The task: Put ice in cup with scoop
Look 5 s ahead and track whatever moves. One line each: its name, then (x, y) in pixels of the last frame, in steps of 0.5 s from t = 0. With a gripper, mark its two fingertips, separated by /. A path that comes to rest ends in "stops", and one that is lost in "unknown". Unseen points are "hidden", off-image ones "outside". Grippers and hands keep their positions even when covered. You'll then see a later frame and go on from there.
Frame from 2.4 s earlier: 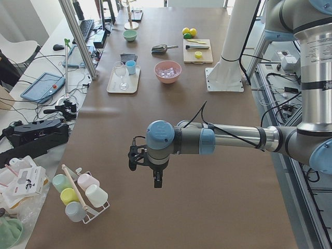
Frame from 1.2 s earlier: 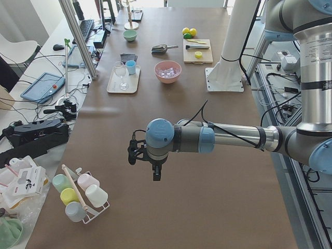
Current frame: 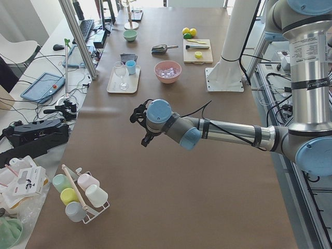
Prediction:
robot's left gripper: (147, 143)/(157, 129) (145, 124)/(158, 114) (144, 116)/(157, 108) (144, 111)/(157, 104) (142, 111)/(155, 104) (144, 105)/(157, 100) (149, 96)/(162, 93) (152, 92)/(165, 89) (154, 89)/(167, 86) (156, 89)/(169, 87) (162, 90)/(174, 89)
robot's right gripper: (164, 3)/outside (164, 12)/(164, 8) (164, 24)/(164, 20) (168, 34)/(167, 29) (171, 41)/(171, 36) (172, 45)/(172, 39) (173, 47)/(173, 41) (173, 47)/(173, 42) (174, 47)/(173, 44) stops

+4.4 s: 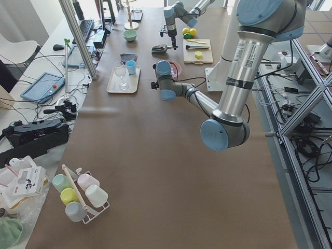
metal scoop: (162, 49) (162, 48) (162, 48) (161, 47) (156, 38) (156, 34) (157, 32) (158, 29) (166, 40) (173, 49) (177, 52)
robot's left gripper: (156, 89)/(168, 86) (161, 90)/(173, 89) (161, 91)/(173, 92) (159, 92)/(170, 92) (159, 90)/(171, 90) (159, 89)/(171, 89) (158, 87)/(169, 88) (160, 84)/(172, 85) stops
robot's right gripper: (174, 47)/(174, 44) (174, 48)/(174, 44) (174, 47)/(174, 45) (174, 45)/(174, 43) (169, 35)/(169, 34) (170, 32)/(169, 31) (172, 24)/(170, 23) (171, 21)/(169, 20) (179, 27)/(177, 26) (186, 36)/(184, 35) (191, 38)/(189, 37)

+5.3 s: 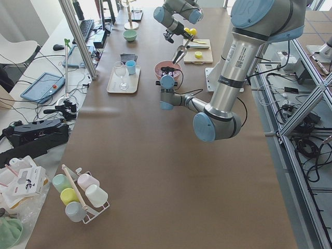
metal scoop: (179, 53) (178, 55) (178, 56) (178, 56) (178, 60) (176, 63) (175, 64) stops
robot's right gripper: (193, 38)/(191, 37) (191, 40)/(190, 39) (190, 41)/(189, 39) (191, 41)/(189, 40) (191, 43)/(190, 42) (188, 48)/(186, 47) (185, 51)/(183, 50) (184, 52)/(182, 51) (185, 52)/(183, 51) (184, 52)/(182, 51) (182, 53)/(180, 53)

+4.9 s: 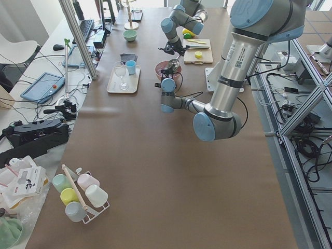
metal scoop: (173, 65) (173, 64) (173, 62) (173, 60) (169, 56) (164, 52) (160, 48) (157, 47) (155, 45) (151, 48) (147, 52)
robot's left gripper: (159, 86)/(170, 87) (159, 85)/(170, 87) (159, 85)/(170, 87) (159, 85)/(170, 86) (159, 85)/(171, 86) (159, 84)/(171, 85) (158, 83)/(170, 84) (159, 85)/(171, 85) (159, 89)/(172, 89) (156, 94)/(169, 94) (152, 112)/(166, 106)
robot's right gripper: (182, 54)/(180, 53) (181, 53)/(179, 52) (180, 53)/(178, 52) (181, 51)/(178, 51) (182, 50)/(179, 50) (180, 48)/(178, 47) (174, 45)/(172, 43) (173, 44)/(172, 43) (171, 44)/(170, 42) (163, 46)/(163, 45) (160, 50)/(160, 48)

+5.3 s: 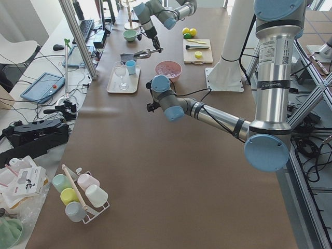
metal scoop: (144, 54) (143, 54) (143, 53) (143, 53) (143, 53) (143, 53) (143, 53) (144, 53) (145, 53) (152, 47) (156, 44)
robot's left gripper: (148, 125)/(161, 116) (148, 148)/(158, 135) (146, 165)/(155, 149) (146, 169)/(155, 153) (148, 173)/(157, 157) (149, 176)/(158, 160) (149, 177)/(158, 161) (149, 178)/(158, 161) (149, 177)/(158, 161) (152, 175)/(160, 159) (152, 175)/(160, 159)
robot's right gripper: (160, 49)/(160, 47) (159, 47)/(159, 46) (157, 48)/(158, 46) (157, 47)/(157, 46) (157, 47)/(158, 46) (157, 47)/(158, 46) (158, 47)/(158, 46) (158, 47)/(159, 46) (159, 46)/(160, 45) (167, 41)/(167, 39) (176, 37)/(176, 36)

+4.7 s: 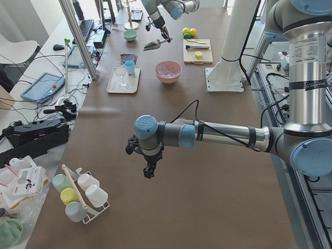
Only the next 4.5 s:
metal scoop: (154, 45) (157, 44) (159, 44) (161, 43) (163, 46) (164, 49) stops
robot's right gripper: (171, 39)/(171, 38) (177, 37)/(177, 36) (176, 39)/(175, 38) (175, 43)/(175, 42) (177, 47)/(177, 46) (177, 48)/(177, 46) (177, 48)/(177, 47) (177, 49)/(177, 45) stops

